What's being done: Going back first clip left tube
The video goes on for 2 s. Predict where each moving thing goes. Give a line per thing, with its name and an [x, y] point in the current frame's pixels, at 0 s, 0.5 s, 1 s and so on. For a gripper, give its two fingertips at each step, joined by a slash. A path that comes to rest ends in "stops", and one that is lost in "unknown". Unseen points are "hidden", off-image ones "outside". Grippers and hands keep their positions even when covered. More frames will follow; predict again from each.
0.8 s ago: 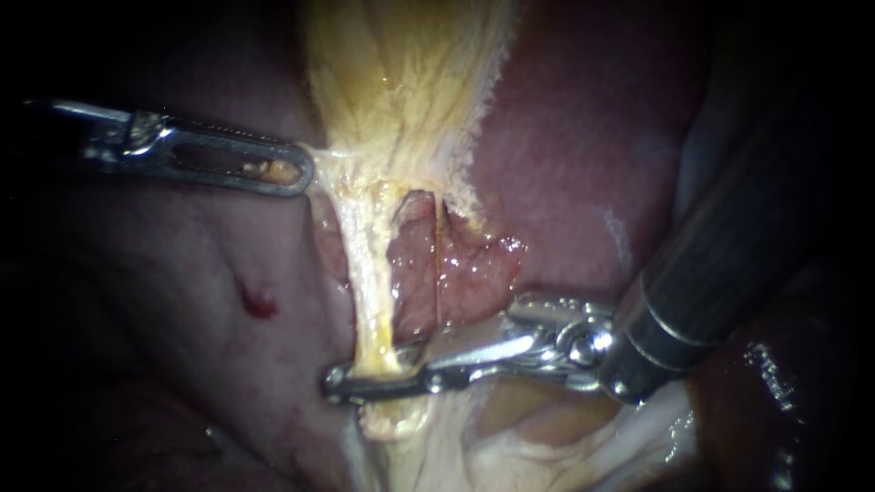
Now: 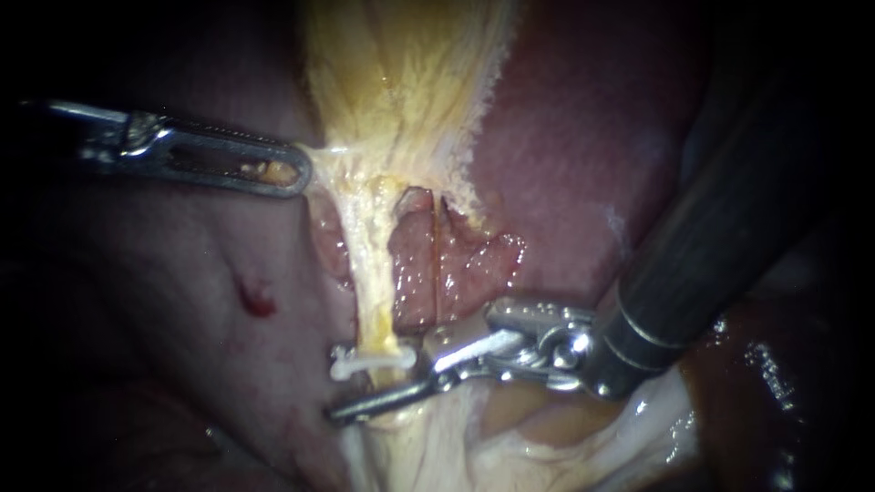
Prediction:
white surgical clip: [373, 362] [386, 346] [386, 346] [390, 349] [394, 353]
left gripper: [310, 171]/[305, 176] [312, 172]/[306, 178] [309, 174]/[304, 179] [318, 183]/[312, 189] [327, 193]/[321, 200]
right gripper: [330, 417]/[335, 354] [344, 370]/[347, 301] [450, 339]/[447, 260] [489, 335]/[483, 252] [528, 331]/[520, 245]

